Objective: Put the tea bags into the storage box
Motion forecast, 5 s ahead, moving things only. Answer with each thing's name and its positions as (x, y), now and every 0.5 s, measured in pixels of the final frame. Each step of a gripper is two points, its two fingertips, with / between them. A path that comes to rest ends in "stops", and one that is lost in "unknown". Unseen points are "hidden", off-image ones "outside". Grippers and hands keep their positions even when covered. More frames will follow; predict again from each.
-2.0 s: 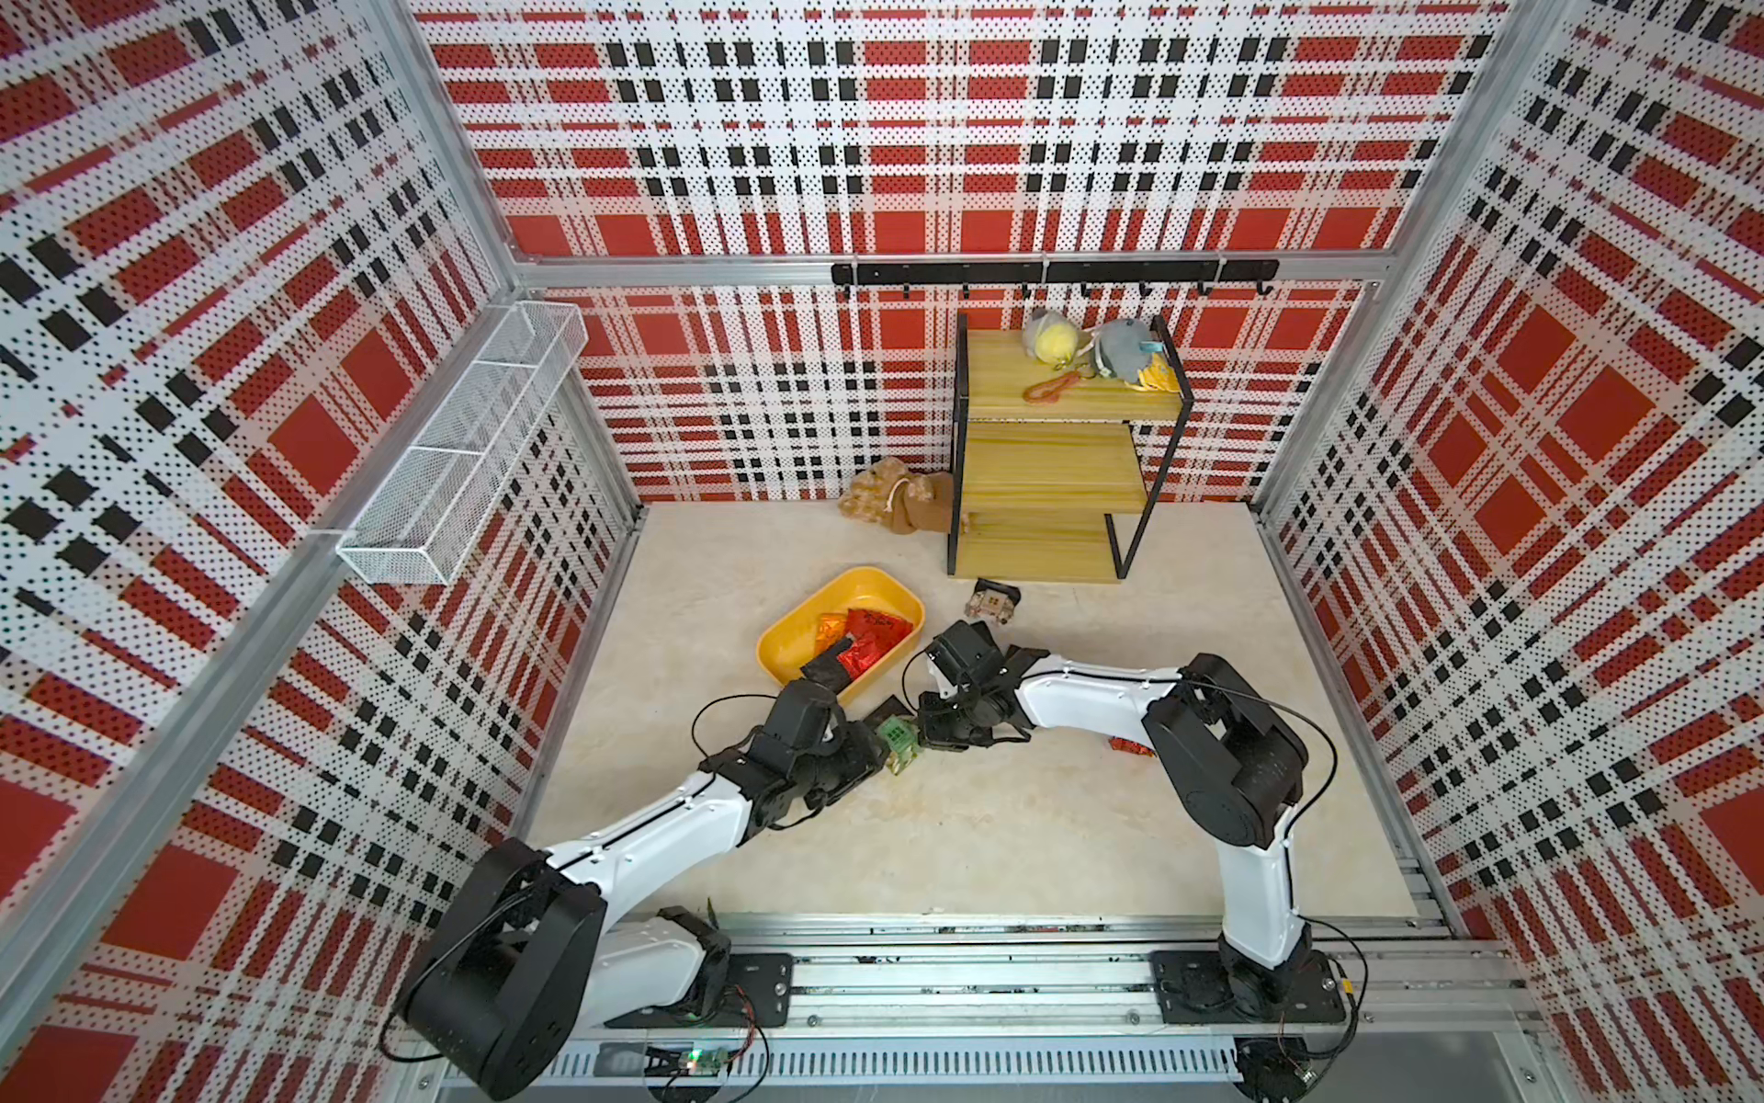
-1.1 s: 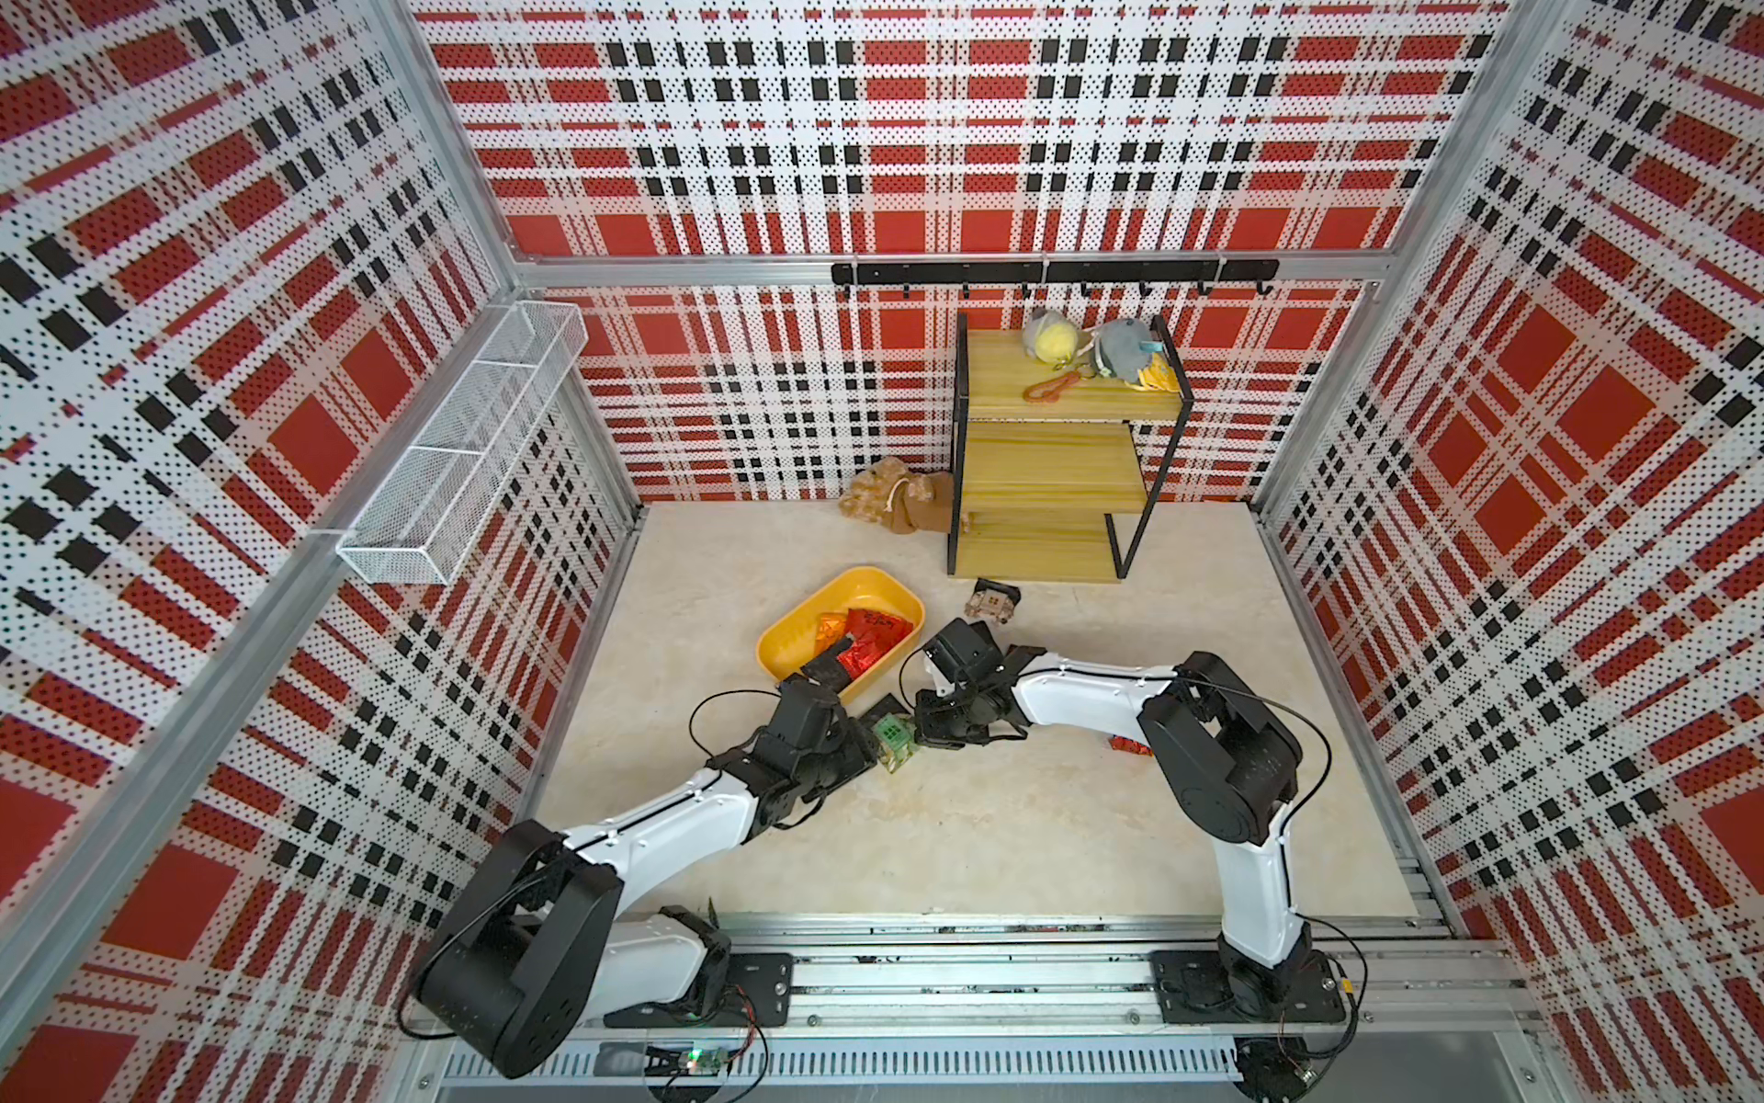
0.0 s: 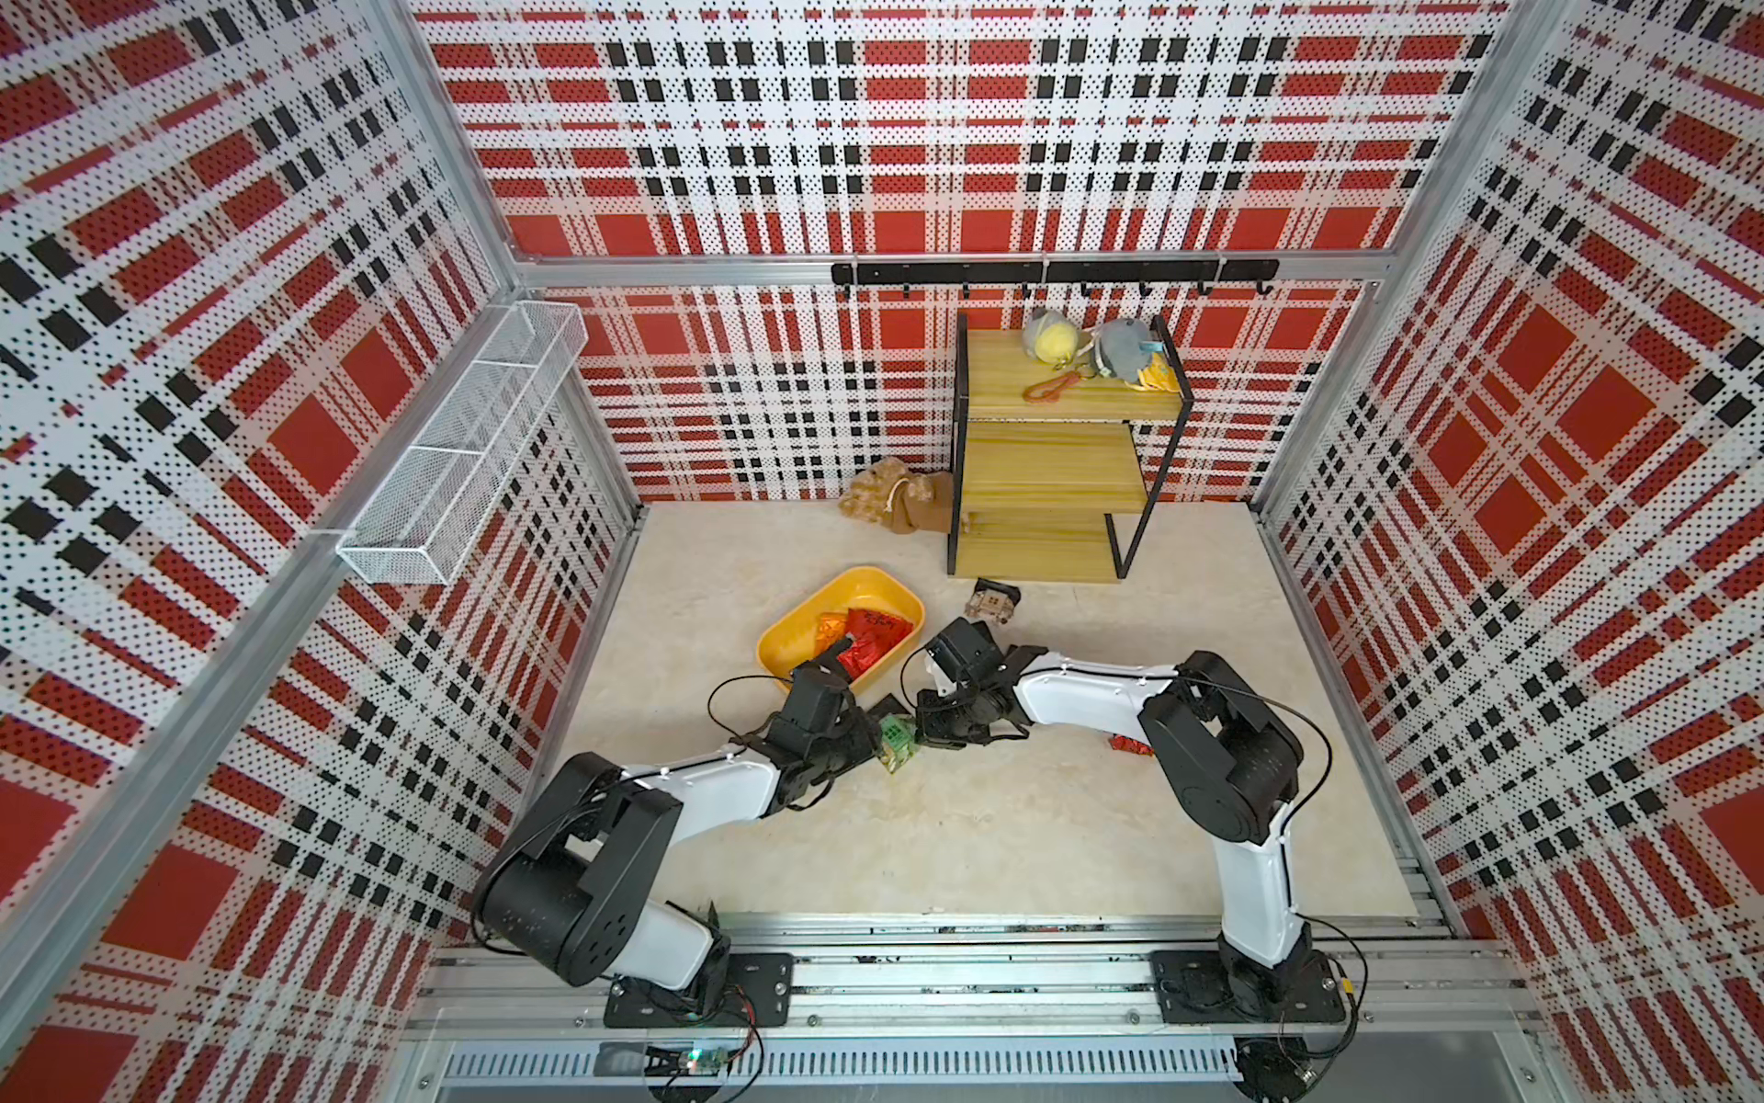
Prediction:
green-label tea bag: (893, 733) (893, 728) (905, 721) (872, 687) (826, 668) stops
robot's left gripper: (857, 744)/(880, 731) (874, 737)/(877, 736) (890, 728)/(892, 727) (889, 657)/(892, 656) (827, 625)/(829, 623) (805, 643)/(829, 629) (791, 643)/(820, 624) (786, 653)/(815, 634) (784, 653)/(813, 634) (775, 661)/(804, 641) (769, 684)/(799, 663)
robot's right gripper: (918, 742)/(919, 742) (918, 742)/(918, 742) (915, 733)/(953, 737) (983, 657)/(1033, 668) (1076, 709)/(1147, 725) (1106, 732)/(1178, 748) (1092, 730)/(1157, 743) (1094, 738)/(1152, 748) (1098, 741)/(1155, 749) (1104, 730)/(1142, 734) (1067, 690)/(1098, 691)

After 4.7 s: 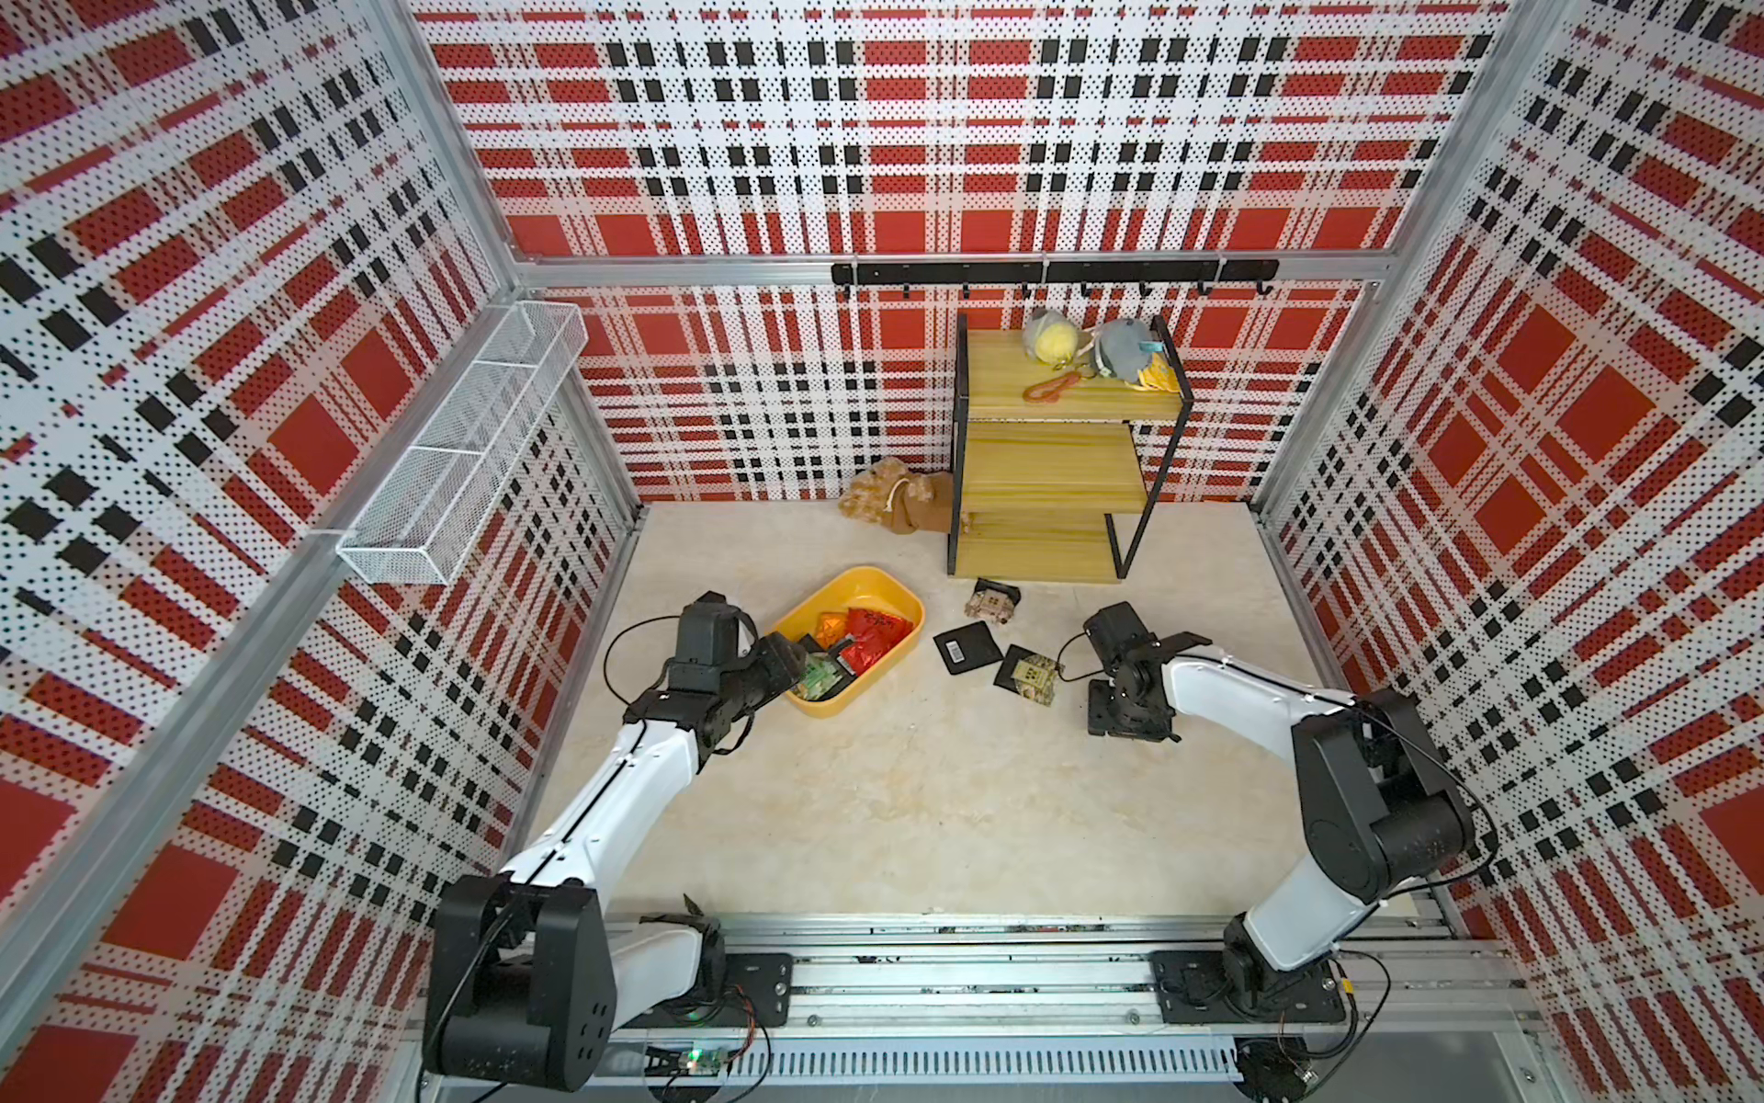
robot's left gripper: (773, 672)/(802, 652) (766, 689)/(796, 668) (762, 708)/(791, 686) (783, 688)/(813, 667) (880, 669)/(912, 654) (968, 659)/(995, 645) (998, 664)/(1029, 648) (992, 672)/(1025, 656) (987, 675)/(1021, 660) (998, 679)/(1031, 665) (1014, 679)/(1032, 670)
robot's right gripper: (1101, 722)/(1135, 726) (1001, 659)/(1032, 658) (877, 615)/(908, 611) (877, 631)/(924, 628) (986, 621)/(1025, 625) (1053, 674)/(1053, 674) stops

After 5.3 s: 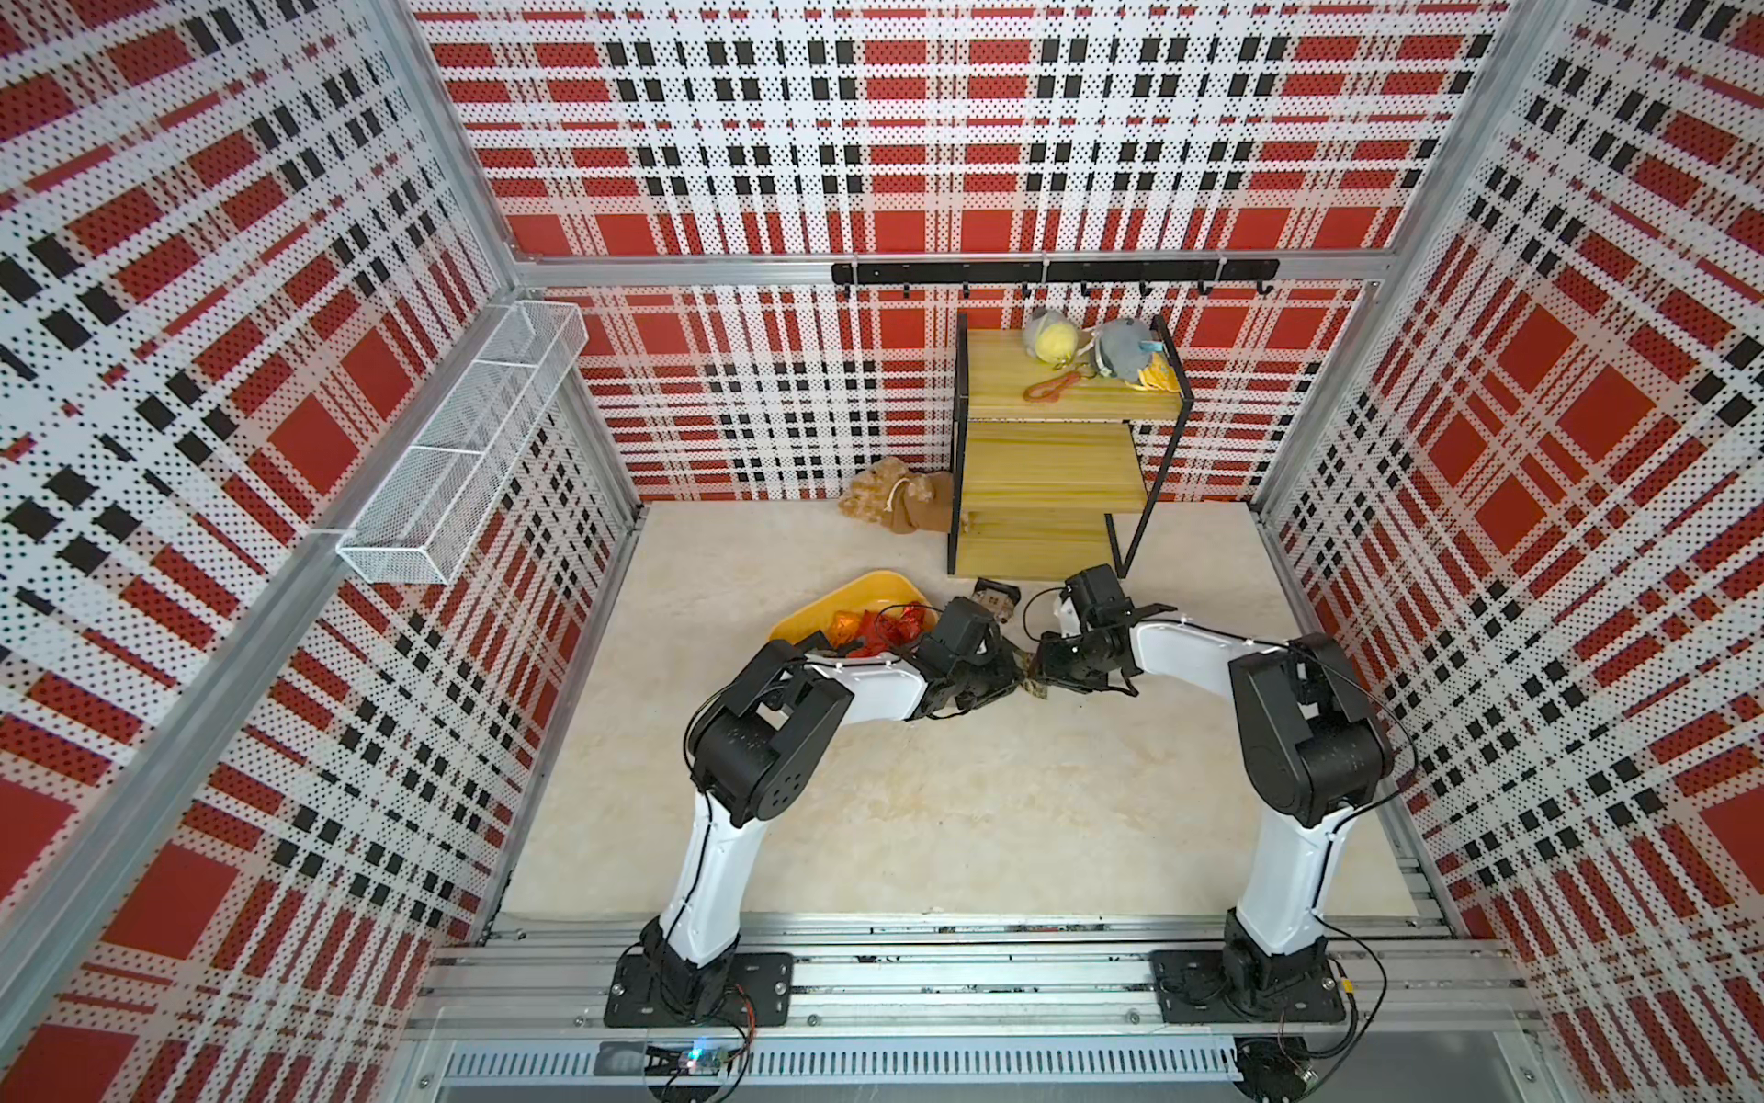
yellow-label tea bag: (1025, 670) (1009, 644) (924, 584) (852, 638) stops
robot's left gripper: (1020, 678)/(1024, 676) (1017, 656)/(1021, 654) (914, 595)/(918, 593) (846, 644)/(853, 640) (827, 649)/(856, 629) (822, 657)/(852, 637) (821, 662)/(850, 641) stops
robot's right gripper: (1032, 674)/(1051, 679) (1039, 670)/(1081, 685) (1016, 623)/(1052, 641) (1000, 611)/(1028, 631) (993, 604)/(1015, 622) (988, 600)/(1004, 614) (995, 608)/(995, 608) (1012, 616)/(1012, 616) (1005, 609)/(1028, 625) (1003, 592)/(1034, 601) (1007, 605)/(1030, 609)

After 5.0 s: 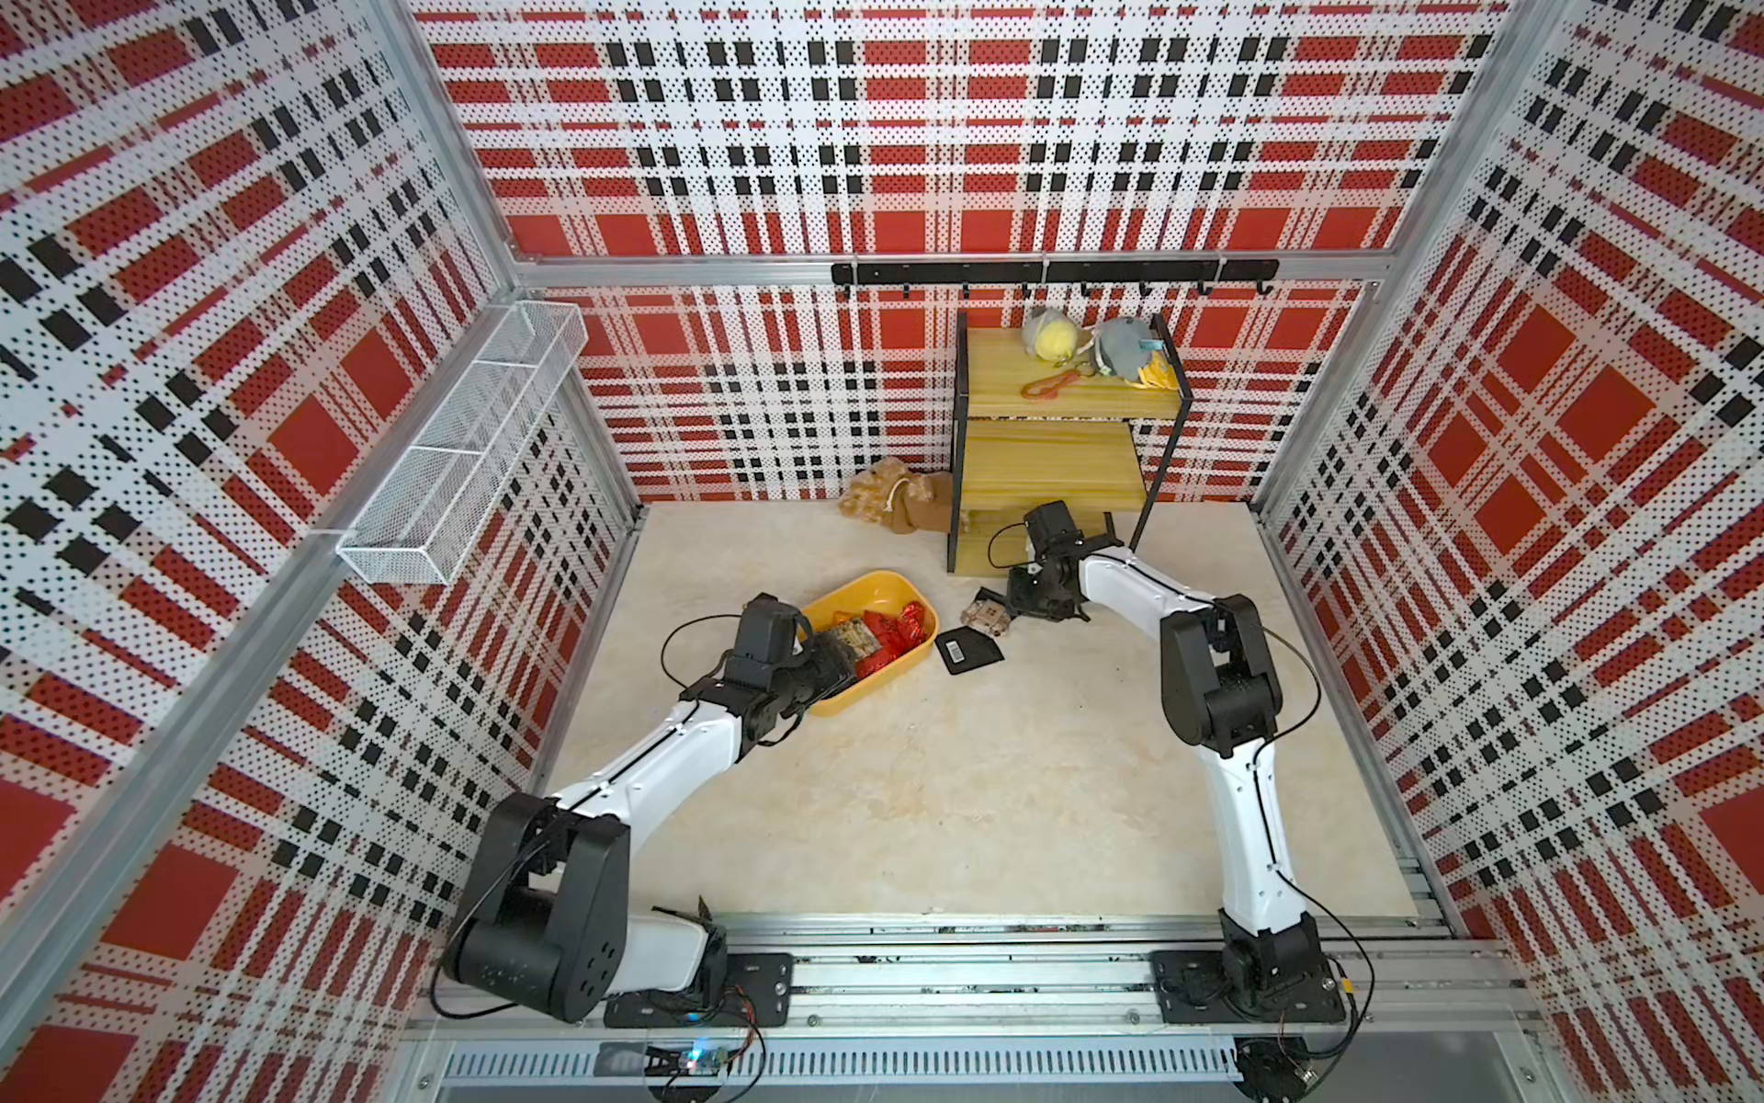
pinkish-label tea bag: (989, 612) (987, 613) (984, 616) (984, 619) (984, 623) (951, 601) (893, 603) (870, 626) stops
robot's right gripper: (1007, 605)/(1030, 609) (1006, 606)/(1019, 608) (1010, 609)/(1011, 609) (1021, 628)/(1022, 628) (1013, 617)/(1014, 617) (983, 597)/(984, 597) (894, 591)/(919, 596) (916, 616)/(958, 621) (975, 626)/(1019, 634) (971, 631)/(1008, 635) (972, 634)/(973, 635)

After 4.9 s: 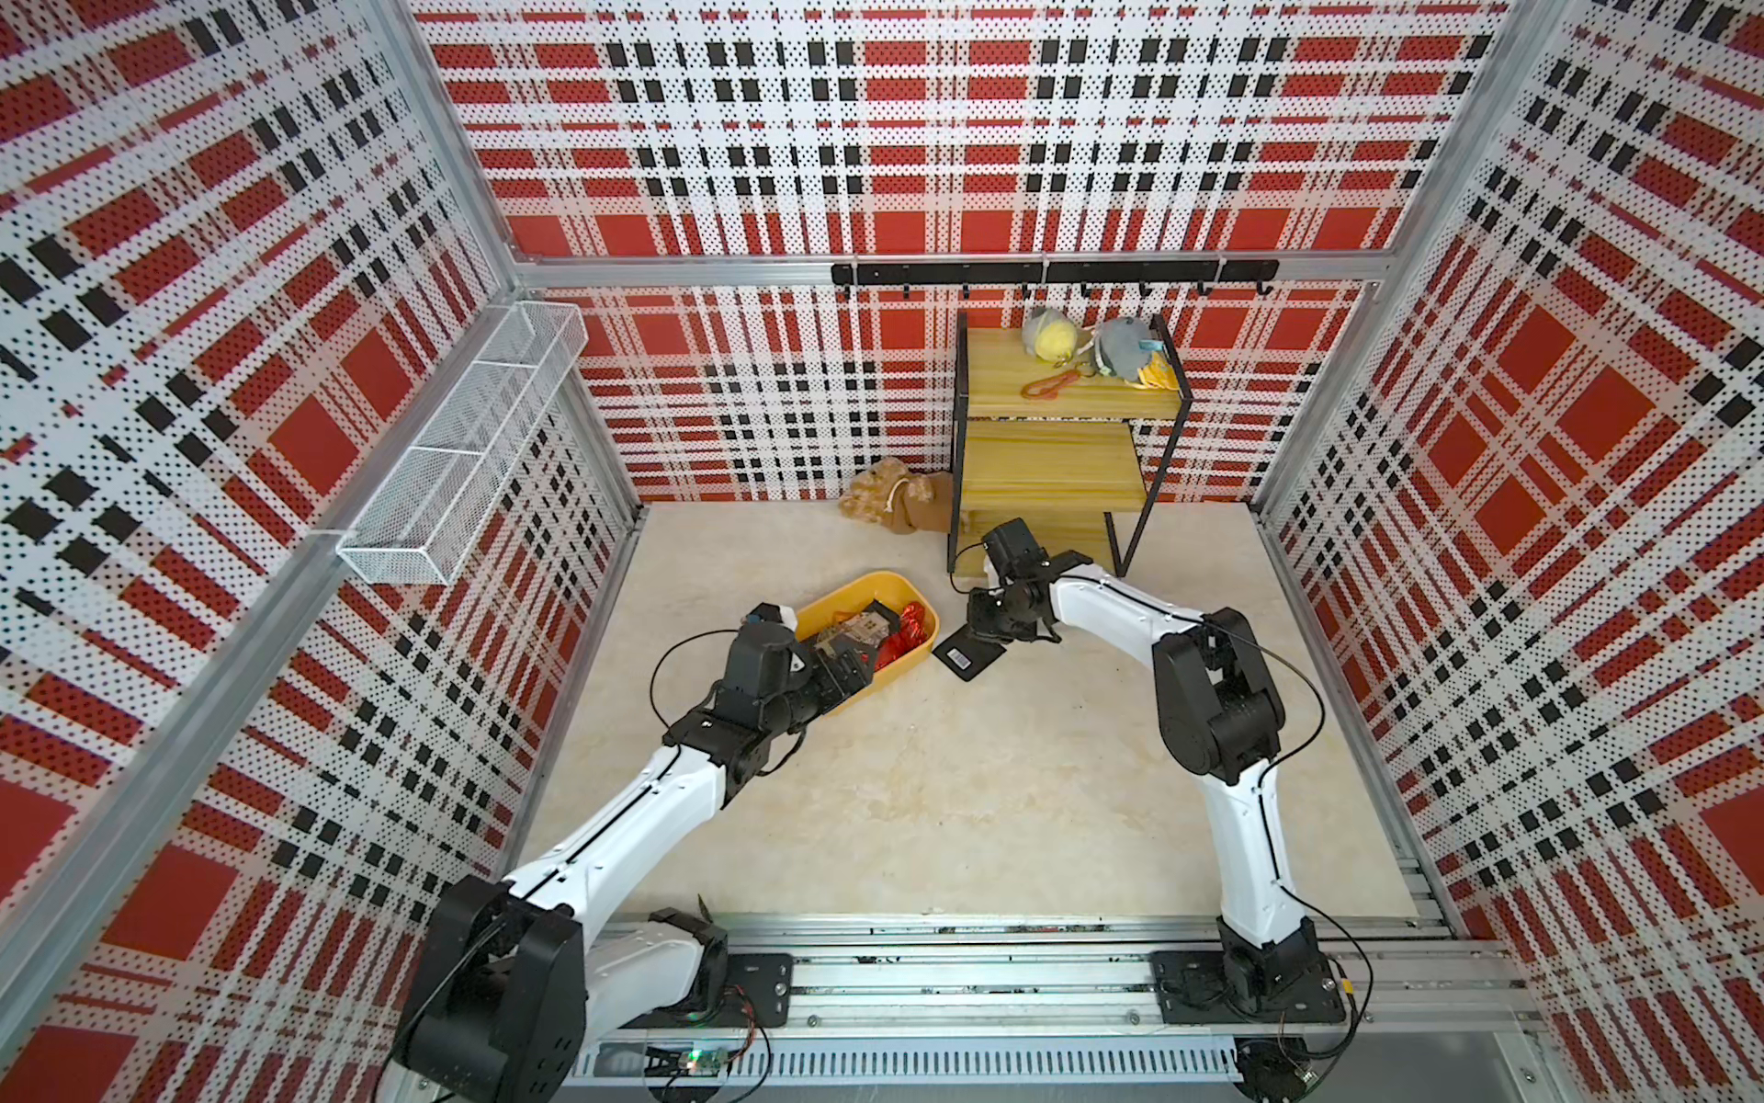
plain black tea bag: (967, 651) (971, 653) (995, 666) stops
robot's left gripper: (827, 686)/(875, 652) (884, 698)/(933, 669) (918, 693)/(968, 667) (976, 663)/(998, 652) (1000, 666)/(1002, 664) (993, 687)/(995, 686) (996, 693)/(999, 692) (1003, 693)/(1005, 692) (993, 650)/(995, 649) (977, 673)/(980, 672) (987, 676)/(990, 675)
robot's right gripper: (975, 631)/(976, 631) (977, 640)/(978, 640) (1003, 659)/(1004, 659) (1040, 639)/(1063, 647) (1035, 653)/(1069, 670) (1022, 668)/(1052, 689) (1005, 654)/(1029, 679) (1012, 655)/(1039, 678) (1020, 662)/(1050, 685) (1020, 663)/(1051, 686) (1002, 656)/(1030, 680)

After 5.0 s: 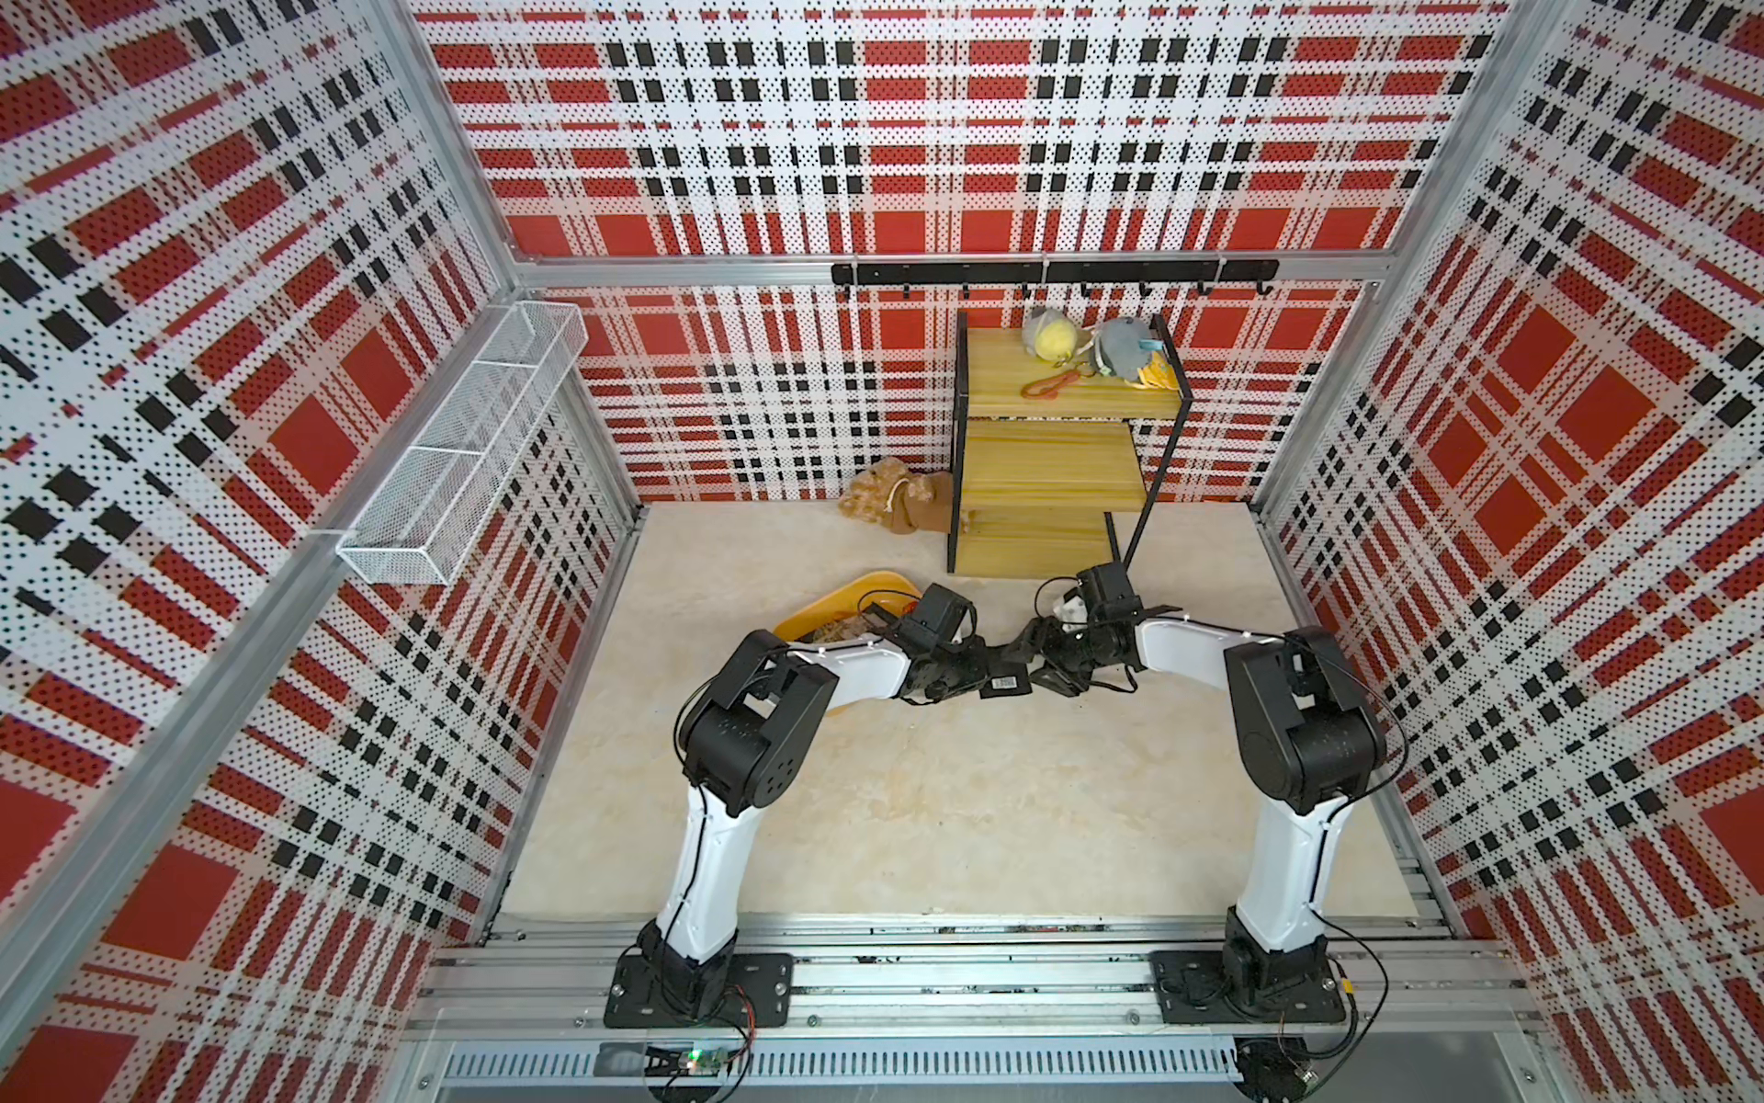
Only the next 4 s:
plain black tea bag: (1003, 673) (1001, 670) (990, 655) (980, 640) (896, 598) (863, 618) stops
robot's left gripper: (987, 676)/(990, 675) (992, 678)/(995, 677) (989, 675)/(1010, 667) (978, 594)/(1029, 571) (779, 620)/(820, 579) (735, 657)/(777, 614) (673, 654)/(742, 625) (660, 684)/(732, 662) (657, 657)/(728, 632)
robot's right gripper: (1002, 656)/(1030, 680) (996, 657)/(1014, 676) (1014, 678)/(1014, 679) (1022, 662)/(1023, 663) (909, 607)/(911, 608) (878, 620)/(917, 635) (1117, 576)/(1180, 600) (1198, 654)/(1273, 677) (1171, 651)/(1243, 664)

